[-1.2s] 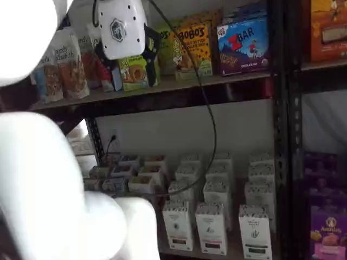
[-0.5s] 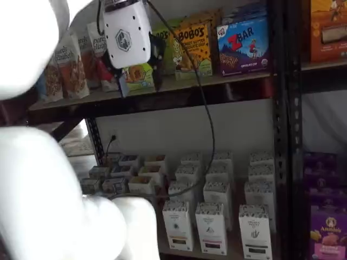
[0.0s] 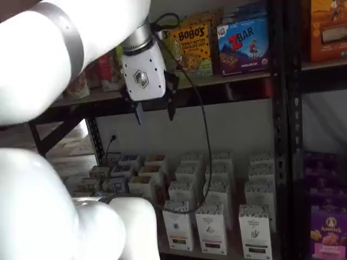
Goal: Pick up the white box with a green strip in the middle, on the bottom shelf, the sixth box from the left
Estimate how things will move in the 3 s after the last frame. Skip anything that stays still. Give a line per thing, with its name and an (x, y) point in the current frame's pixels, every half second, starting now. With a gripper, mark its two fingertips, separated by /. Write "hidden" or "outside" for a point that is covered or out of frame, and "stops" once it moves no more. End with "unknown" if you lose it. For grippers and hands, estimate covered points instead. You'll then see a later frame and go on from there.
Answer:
gripper: (142, 118)/(171, 115) (159, 147)/(186, 143) (175, 179)/(200, 177) (184, 201)/(208, 199) (186, 211)/(208, 211) (197, 210)/(219, 209) (211, 205)/(232, 204)

